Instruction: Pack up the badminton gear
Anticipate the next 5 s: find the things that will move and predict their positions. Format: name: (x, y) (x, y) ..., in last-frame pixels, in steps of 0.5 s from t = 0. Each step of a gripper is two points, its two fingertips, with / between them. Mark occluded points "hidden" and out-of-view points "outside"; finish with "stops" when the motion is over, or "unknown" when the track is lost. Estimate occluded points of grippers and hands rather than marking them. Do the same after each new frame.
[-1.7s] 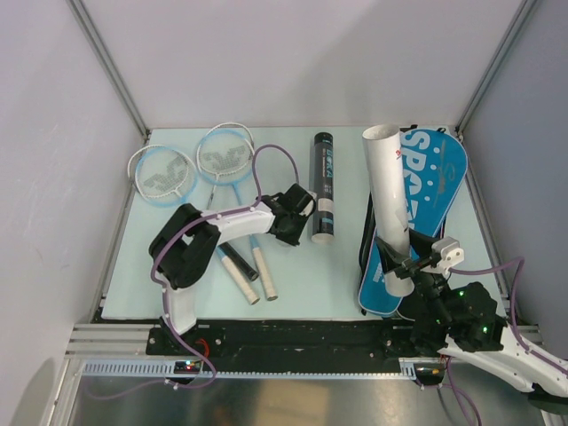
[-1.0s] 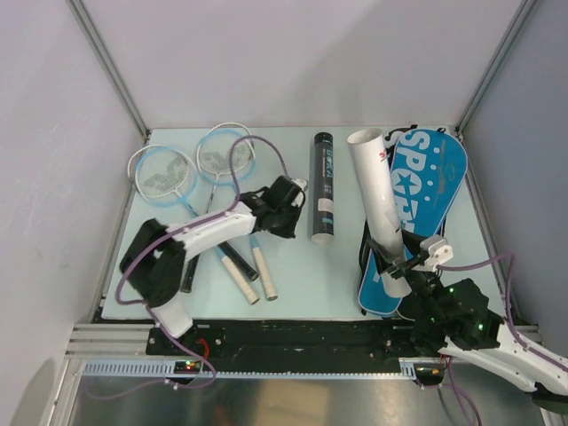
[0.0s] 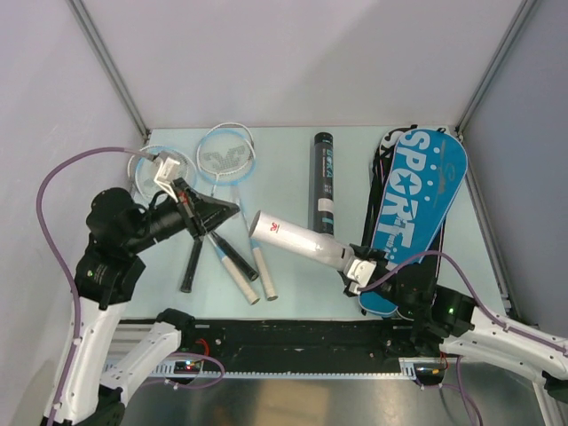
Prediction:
robot's left gripper: (239, 205)/(239, 205) (243, 236)/(243, 236) (243, 242)/(243, 242) (245, 244)/(245, 244) (245, 247)/(245, 247) (245, 249)/(245, 249) (245, 247)/(245, 247) (247, 246)/(247, 246) (249, 245)/(248, 249) (250, 233)/(250, 237) (253, 229)/(254, 232)
robot's right gripper: (338, 267)/(349, 246) (334, 264)/(343, 242) (334, 263)/(343, 241) (332, 261)/(341, 239) stops

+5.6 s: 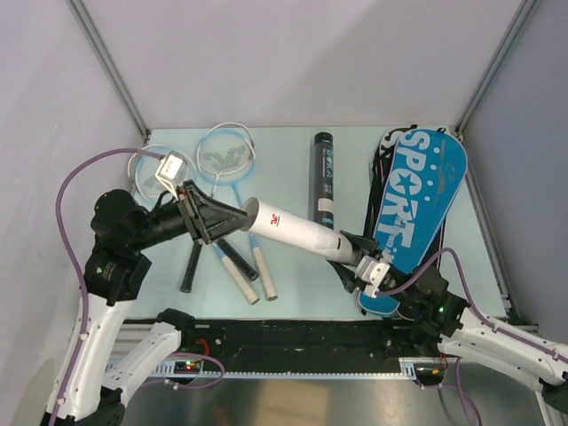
white shuttlecock tube: (307, 236) (304, 232) (321, 219) (349, 198) (354, 186) (338, 183) stops
black shuttlecock tube: (323, 187) (323, 187) (323, 187) (323, 187) (321, 187) (308, 186) (296, 185) (284, 184) (274, 183) (270, 182) (269, 182)
robot's left gripper: (249, 213)/(252, 217) (251, 202)/(256, 206) (221, 154)/(238, 165) (196, 185)/(223, 189) (198, 213)/(227, 214) (196, 214)/(225, 214) (193, 216)/(221, 213) (193, 215)/(221, 213) (192, 215)/(220, 212) (199, 216)/(225, 215) (276, 230)/(296, 235)
robot's right gripper: (326, 255)/(338, 233) (321, 256)/(333, 235) (322, 252)/(337, 232) (344, 210)/(363, 211) (341, 190)/(358, 197) (329, 183)/(351, 187) (348, 182)/(373, 190) (372, 213)/(388, 217) (378, 221)/(383, 221) (381, 221)/(381, 221) (390, 220)/(390, 220)

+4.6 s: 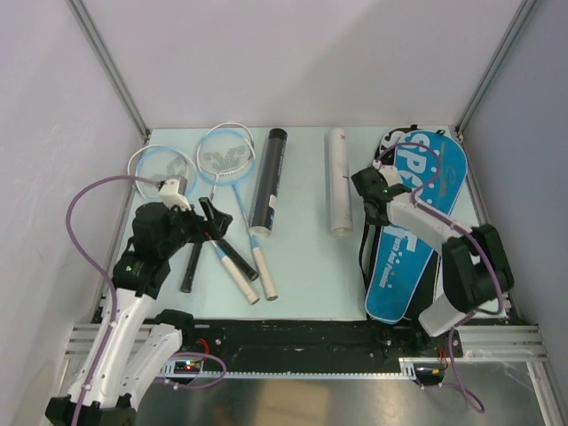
blue racket bag: (413, 220) (411, 228) (410, 230) (409, 231) (409, 231) (410, 231) (410, 230) (409, 229) (391, 220) (384, 219) (381, 219)
robot's left gripper: (206, 218)/(231, 217) (292, 233)/(312, 240) (359, 259)/(374, 270) (371, 275)/(382, 284) (382, 279)/(382, 279) (382, 276)/(382, 276) (381, 272)/(381, 272) (376, 268)/(378, 269) (365, 252)/(375, 258) (337, 238)/(350, 242) (236, 209)/(252, 203)
robot's right gripper: (383, 220)/(383, 220) (391, 222)/(391, 222) (392, 225)/(392, 225) (393, 225)/(393, 225) (392, 225)/(396, 227) (383, 231)/(399, 237) (385, 238)/(402, 241) (394, 238)/(394, 238) (397, 222)/(397, 222) (393, 219)/(393, 219) (393, 219)/(393, 219)

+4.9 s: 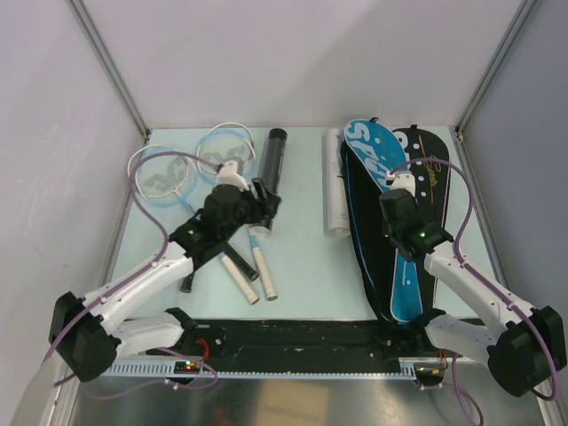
blue racket with white grip: (197, 220) (197, 220) (197, 220) (197, 220) (197, 220) (192, 221) (187, 221) (189, 214) (196, 211) (207, 211) (206, 212)
robot's left gripper: (259, 201)/(277, 198) (211, 230)/(225, 221) (210, 254)/(218, 246) (215, 260)/(222, 252) (214, 261)/(222, 251) (219, 254)/(222, 251) (212, 248)/(212, 248) (202, 238)/(202, 238) (205, 233)/(205, 233) (213, 232)/(213, 232) (207, 228)/(207, 228)

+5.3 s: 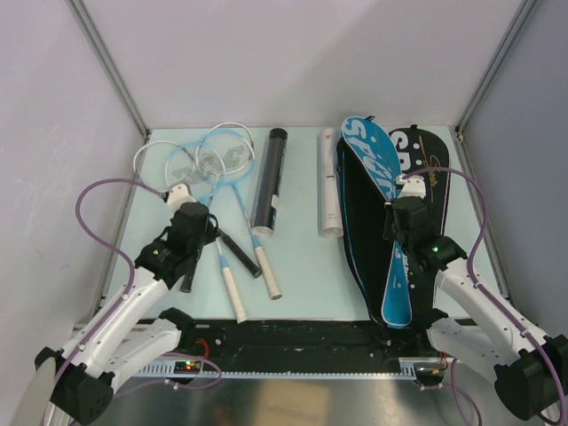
blue racket with white grip: (210, 225) (205, 227) (205, 227) (205, 227) (206, 226) (204, 217) (201, 212) (200, 206) (203, 204) (209, 207) (209, 219)
robot's left gripper: (210, 223)/(210, 223) (213, 263)/(230, 253) (217, 273)/(228, 265) (219, 270)/(226, 266) (219, 270)/(223, 267) (212, 249)/(216, 245) (203, 239)/(207, 236) (197, 225)/(202, 222) (201, 223)/(206, 220) (208, 233)/(213, 231) (215, 263)/(219, 261)

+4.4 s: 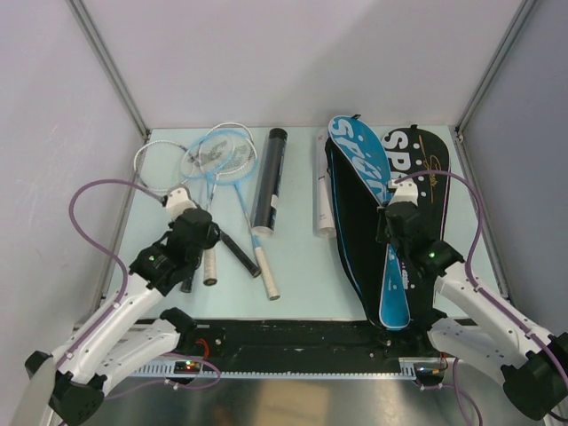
blue racket with white grip: (209, 205) (209, 218) (209, 228) (209, 229) (209, 229) (206, 229) (207, 217) (215, 203) (258, 219) (299, 237) (317, 244)
robot's left gripper: (205, 228)/(211, 226) (214, 261)/(219, 260) (216, 270)/(223, 267) (213, 268)/(226, 263) (212, 259)/(220, 255) (215, 255)/(215, 255) (214, 244)/(214, 244) (221, 233)/(221, 233) (256, 256)/(256, 256) (288, 274)/(288, 274) (303, 280)/(303, 280)

